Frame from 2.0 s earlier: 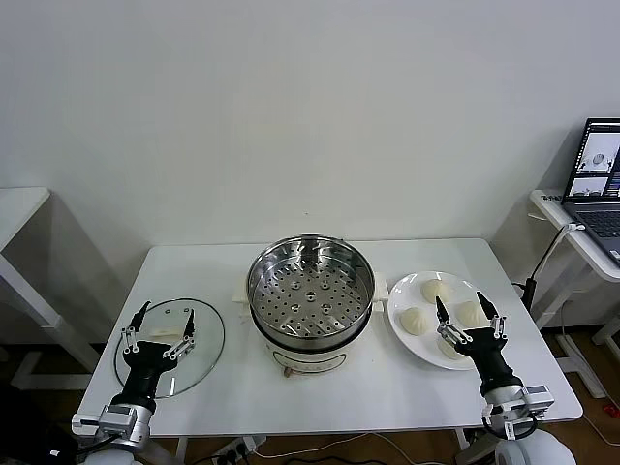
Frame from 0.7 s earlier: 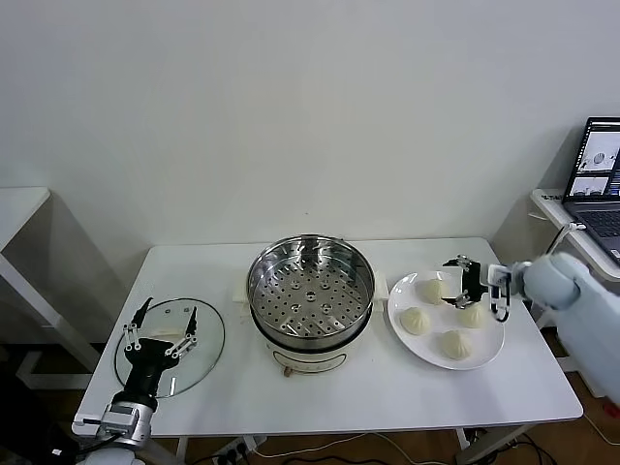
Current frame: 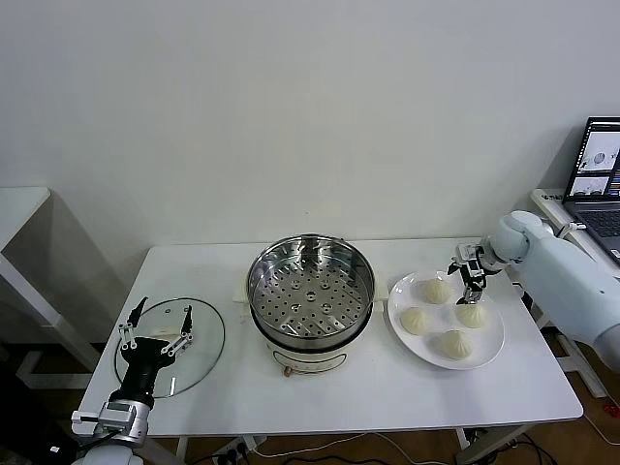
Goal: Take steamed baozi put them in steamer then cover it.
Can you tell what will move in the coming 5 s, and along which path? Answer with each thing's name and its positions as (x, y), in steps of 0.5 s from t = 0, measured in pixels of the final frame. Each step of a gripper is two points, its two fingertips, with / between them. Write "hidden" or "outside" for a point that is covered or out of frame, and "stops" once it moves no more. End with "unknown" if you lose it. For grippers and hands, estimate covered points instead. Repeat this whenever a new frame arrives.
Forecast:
white baozi: (436, 291) (436, 291) (435, 290) (424, 280) (400, 256) (375, 232) (345, 234) (322, 254) (314, 264) stops
robot's left gripper: (143, 300)/(189, 308) (141, 302)/(188, 310) (138, 303)/(184, 311) (135, 302)/(183, 310) (136, 303)/(184, 311) (129, 302)/(177, 311) (121, 304)/(169, 313) (118, 305)/(166, 314) (115, 306)/(164, 314) (115, 308)/(163, 317) (123, 307)/(172, 316)
robot's right gripper: (452, 276)/(461, 305) (441, 277)/(450, 306) (440, 280)/(448, 306) (442, 279)/(449, 301) (435, 235)/(450, 257) (373, 213)/(401, 227) (322, 237)/(351, 242) (307, 257)/(334, 260) (307, 264)/(335, 267) (308, 244)/(342, 252) (391, 217)/(421, 243)

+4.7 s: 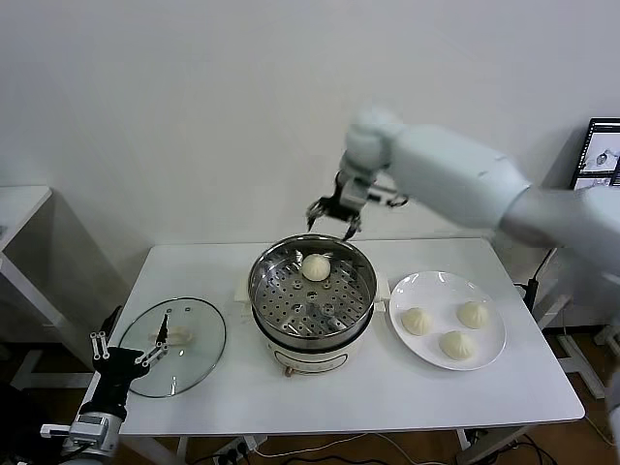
white baozi: (415, 321) (415, 321) (415, 321) (415, 321) (415, 321) (419, 310) (424, 300) (410, 285) (366, 264) (309, 278) (298, 284)
robot's left gripper: (117, 308)/(165, 317) (126, 307)/(174, 316) (131, 307)/(179, 317) (132, 309)/(180, 319) (132, 310)/(179, 320) (132, 310)/(179, 319) (134, 308)/(181, 318) (136, 303)/(183, 313) (131, 299)/(179, 310) (122, 300)/(171, 310) (118, 300)/(167, 311)
robot's right gripper: (330, 221)/(365, 235) (419, 235)/(442, 266) (434, 280)/(448, 312) (426, 298)/(436, 329) (417, 308)/(426, 338) (417, 311)/(424, 335) (423, 302)/(430, 326) (423, 267)/(431, 293) (363, 256)/(371, 283) (312, 268)/(320, 292) (287, 275)/(293, 298)

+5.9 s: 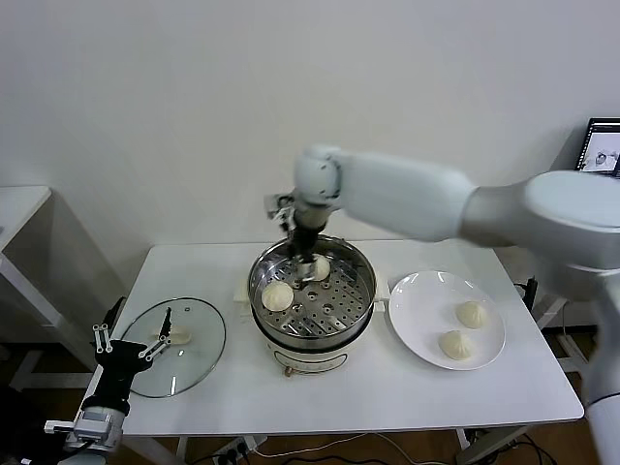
white baozi: (455, 344) (455, 344) (455, 344) (455, 344) (455, 344) (453, 343) (452, 312) (405, 254) (353, 249) (319, 285) (309, 313)
robot's left gripper: (119, 300)/(169, 310) (124, 299)/(173, 310) (127, 300)/(177, 311) (130, 301)/(179, 312) (135, 303)/(183, 314) (138, 304)/(185, 315) (138, 303)/(185, 314) (136, 301)/(184, 312) (134, 302)/(181, 313) (132, 302)/(179, 314) (129, 304)/(176, 315)
robot's right gripper: (308, 254)/(317, 285) (408, 262)/(423, 295) (456, 301)/(473, 335) (462, 324)/(477, 357) (459, 329)/(473, 361) (457, 333)/(467, 357) (455, 297)/(465, 321) (411, 223)/(428, 247) (338, 239)/(365, 250) (304, 286)/(334, 288) (299, 316)/(328, 315)

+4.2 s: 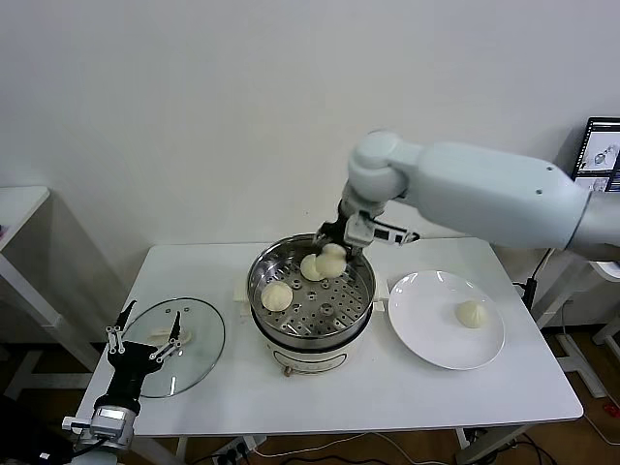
white baozi: (331, 262) (311, 301) (308, 321) stops
white baozi: (471, 314) (471, 314) (471, 314) (471, 314) (471, 314) (471, 314) (471, 314) (471, 314) (471, 312) (473, 301) (436, 285)
robot's left gripper: (132, 302)/(178, 314) (132, 303)/(178, 314) (128, 304)/(175, 315) (129, 303)/(176, 315) (137, 301)/(183, 313) (145, 301)/(191, 314) (147, 302)/(192, 314) (145, 304)/(190, 316) (142, 303)/(187, 315) (145, 301)/(190, 314) (147, 296)/(193, 309)
robot's right gripper: (320, 260)/(349, 267) (301, 301)/(331, 301) (298, 320)/(328, 319) (300, 302)/(339, 303) (377, 250)/(413, 270) (459, 267)/(483, 297) (483, 290)/(498, 321) (475, 297)/(487, 327) (473, 303)/(483, 328) (475, 295)/(484, 319) (456, 257)/(464, 284)

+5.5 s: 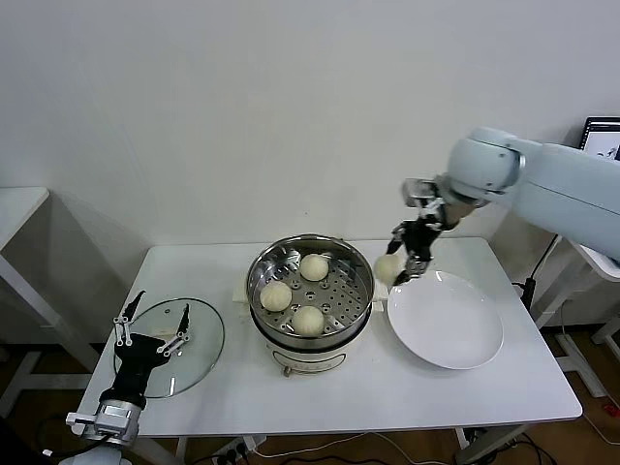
white baozi: (388, 268) (352, 276) (344, 287) (342, 293) stops
robot's left gripper: (141, 293)/(188, 307) (131, 292)/(179, 305) (130, 293)/(177, 305) (131, 293)/(179, 306) (132, 294)/(179, 307) (126, 291)/(173, 302) (125, 286)/(173, 296) (128, 290)/(175, 300) (134, 311)/(170, 328) (146, 332)/(160, 353) (157, 323)/(166, 344)
robot's right gripper: (393, 258)/(401, 287) (357, 265)/(366, 292) (350, 275)/(358, 300) (346, 281)/(354, 306) (349, 256)/(357, 287) (373, 217)/(373, 251) (421, 172)/(395, 200) (469, 230)/(431, 238) (483, 288)/(444, 286) (482, 305)/(443, 300) (481, 312)/(443, 306)

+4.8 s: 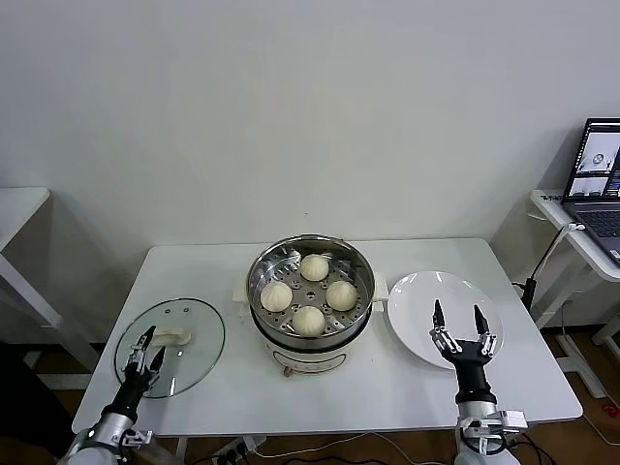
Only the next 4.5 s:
glass lid with white handle: (170, 347) (170, 347) (170, 347) (161, 340) (139, 323) (162, 306) (214, 290) (267, 274) (286, 279) (304, 283)
robot's left gripper: (154, 328)/(164, 349) (159, 313)/(168, 334) (164, 308)/(170, 325) (170, 317)/(172, 322) (151, 300)/(152, 303) (132, 256)/(134, 260) (200, 239)/(201, 243) (265, 236)/(266, 241) (298, 240)/(298, 244) (312, 244)/(312, 248)
robot's right gripper: (481, 309)/(442, 303) (481, 314)/(443, 309) (478, 317)/(439, 312) (478, 319)/(439, 315) (476, 318)/(437, 313) (474, 318)/(435, 313) (477, 322)/(438, 317) (476, 327)/(437, 322) (477, 330)/(437, 325) (476, 332)/(436, 327)

